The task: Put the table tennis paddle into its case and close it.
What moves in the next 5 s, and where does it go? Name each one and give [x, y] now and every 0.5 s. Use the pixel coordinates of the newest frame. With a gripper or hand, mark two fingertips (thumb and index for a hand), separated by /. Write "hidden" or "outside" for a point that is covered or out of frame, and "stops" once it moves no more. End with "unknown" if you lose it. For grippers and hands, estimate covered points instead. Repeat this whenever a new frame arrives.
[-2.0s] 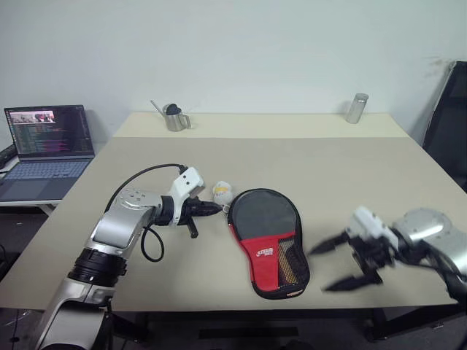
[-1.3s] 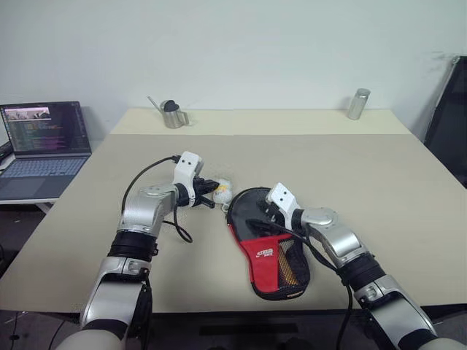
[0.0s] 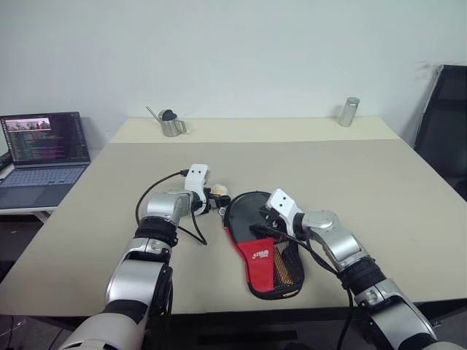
white plush zipper charm: [218, 195] [225, 183] [242, 173] [262, 162] [271, 165] [262, 177] [260, 178] [258, 180] [258, 181] [252, 181] [252, 181]
white handheld controller: hidden hidden hidden [20, 146] [19, 162] [9, 184] hidden hidden hidden hidden hidden
left gripper: [217, 194]/[228, 199] [223, 182]/[231, 187] [239, 171]/[247, 174] [257, 159]/[265, 161] [265, 159]/[278, 161] [257, 171]/[275, 177] [258, 190]/[271, 207] [261, 207]/[271, 231] [269, 212]/[280, 230] [261, 214]/[274, 233] [259, 215]/[271, 234]
right gripper: [260, 209]/[249, 227] [263, 219]/[253, 238] [262, 226]/[252, 246] [262, 233]/[251, 255] [259, 237]/[248, 259] [263, 233]/[253, 256] [290, 212]/[283, 234] [303, 192]/[298, 211] [263, 177]/[257, 185] [252, 178]/[245, 191] [249, 179]/[240, 192]
human hand on the left: outside outside outside [23, 168]/[26, 127] [21, 183]/[38, 145] [2, 199]/[31, 160] outside outside outside outside outside

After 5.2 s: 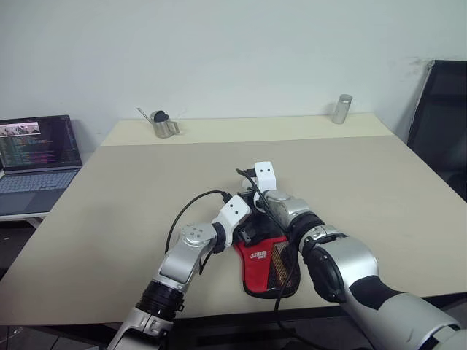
red and black paddle case: [266, 244] [266, 244] [266, 244] [267, 245] [264, 251] [263, 254] stops
white plush zipper charm: [252, 181] [252, 181] [252, 180] [253, 180] [253, 180] [254, 180] [255, 180] [256, 180] [256, 180] [255, 179] [268, 177]
left gripper: [259, 215]/[271, 234] [258, 215]/[269, 236] [229, 198]/[243, 223] [211, 199]/[225, 224] [206, 203]/[220, 228] [216, 195]/[230, 219] [244, 204]/[259, 227] [251, 210]/[267, 232] [251, 212]/[267, 234] stops
right gripper: [249, 179]/[239, 192] [249, 177]/[244, 183] [273, 179]/[270, 182] [271, 189]/[269, 191] [262, 202]/[259, 205] [262, 207]/[259, 210] [264, 180]/[262, 183] [257, 176]/[250, 183] [254, 177]/[247, 184] [253, 177]/[247, 183] [266, 175]/[260, 181]

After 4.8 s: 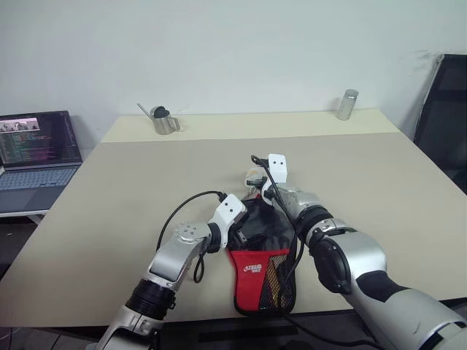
white plush zipper charm: [255, 179] [277, 176] [282, 178] [283, 178] [283, 178] [284, 178] [296, 179] [306, 191] [310, 211] [314, 222] [316, 224]
left gripper: [250, 214]/[267, 236] [252, 213]/[269, 234] [254, 211]/[271, 233] [254, 211]/[271, 233] [253, 211]/[270, 233] [252, 212]/[269, 233] [252, 212]/[269, 233] [252, 212]/[269, 232] [254, 211]/[271, 232] [255, 211]/[271, 232] [241, 201]/[256, 224]
right gripper: [252, 177]/[247, 183] [284, 177]/[280, 182] [312, 183]/[313, 189] [294, 176]/[292, 181] [283, 174]/[275, 181] [283, 174]/[276, 182] [296, 175]/[291, 183] [309, 187]/[305, 193] [316, 207]/[313, 214] [321, 216]/[319, 226] [318, 203]/[316, 221]

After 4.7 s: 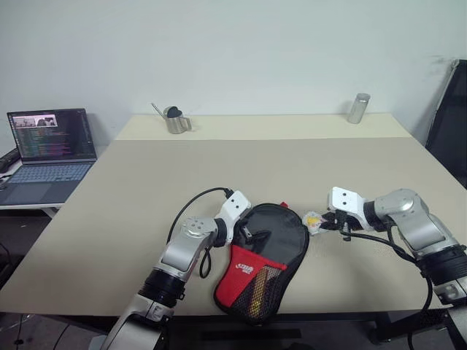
red and black paddle case: [263, 261] [261, 261] [263, 261] [261, 263] [258, 262] [259, 252] [259, 244] [261, 242] [262, 243] stops
white plush zipper charm: [314, 223] [318, 225] [321, 226] [320, 227] [317, 227] [310, 220] [307, 216] [308, 216] [309, 217] [311, 217] [313, 217]
left gripper: [255, 211]/[271, 233] [232, 194]/[246, 218] [214, 198]/[224, 225] [209, 205]/[218, 233] [209, 205]/[220, 233] [210, 205]/[222, 233] [215, 203]/[226, 230] [237, 194]/[248, 220] [267, 192]/[282, 215] [271, 198]/[285, 219] [274, 203]/[287, 224]
right gripper: [322, 217]/[320, 227] [316, 194]/[313, 217] [300, 196]/[294, 218] [289, 210]/[283, 222] [287, 213]/[287, 218] [281, 202]/[281, 208] [277, 188]/[274, 197] [295, 178]/[287, 192] [325, 188]/[316, 203] [321, 197]/[310, 212] [317, 205]/[304, 221]

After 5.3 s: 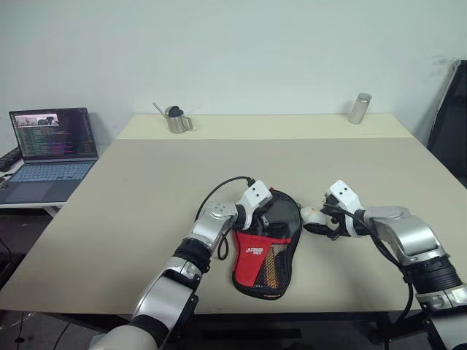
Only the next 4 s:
white plush zipper charm: [314, 217] [317, 244] [320, 270] [318, 298] [300, 309] [282, 321] [265, 327] [269, 324] [279, 326]
left gripper: [276, 206]/[288, 225] [278, 205]/[290, 224] [279, 204]/[292, 222] [280, 203]/[292, 221] [279, 202]/[292, 219] [279, 200]/[291, 218] [241, 201]/[254, 220] [185, 205]/[200, 226] [145, 206]/[163, 227]
right gripper: [318, 211]/[303, 227] [322, 236]/[310, 253] [325, 262]/[317, 280] [325, 286]/[321, 308] [317, 287]/[322, 318] [309, 287]/[322, 328] [324, 252]/[330, 288] [349, 216]/[350, 245] [361, 197]/[358, 222]

